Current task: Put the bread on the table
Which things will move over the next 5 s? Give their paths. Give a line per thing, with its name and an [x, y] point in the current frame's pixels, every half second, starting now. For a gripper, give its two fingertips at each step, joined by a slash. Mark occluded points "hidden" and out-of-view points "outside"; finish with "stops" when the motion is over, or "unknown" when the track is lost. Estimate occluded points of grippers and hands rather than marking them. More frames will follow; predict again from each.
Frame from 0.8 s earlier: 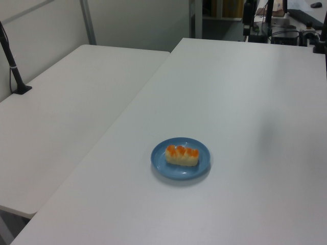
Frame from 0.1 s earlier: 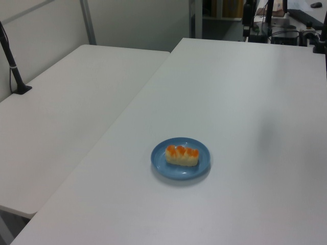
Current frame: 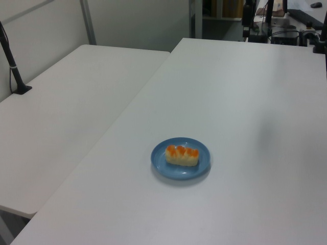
bread roll with orange top: [182, 156] [182, 156] [182, 156] [182, 156] [182, 156] [182, 156] [182, 156] [182, 156] [182, 156] [180, 154] [177, 141]
gripper: [250, 29]/[246, 37] [251, 29]/[246, 37] [251, 29]/[247, 37] [250, 30]/[246, 38] [247, 34]/[243, 43] [211, 77]/[202, 88] [195, 122]/[186, 136] [189, 138]/[180, 153] [189, 146]/[181, 161] [186, 154]/[180, 166] [176, 146]/[172, 152]

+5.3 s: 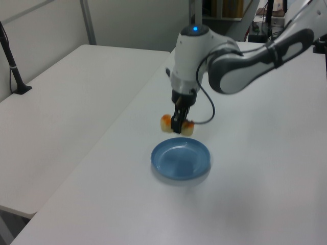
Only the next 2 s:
bread roll with orange top: [177, 125] [192, 104] [199, 106] [202, 108] [202, 108]
gripper: [180, 128]/[176, 134] [195, 105]/[191, 112] [205, 102]/[200, 111] [204, 90]/[196, 103] [215, 64]/[207, 77]

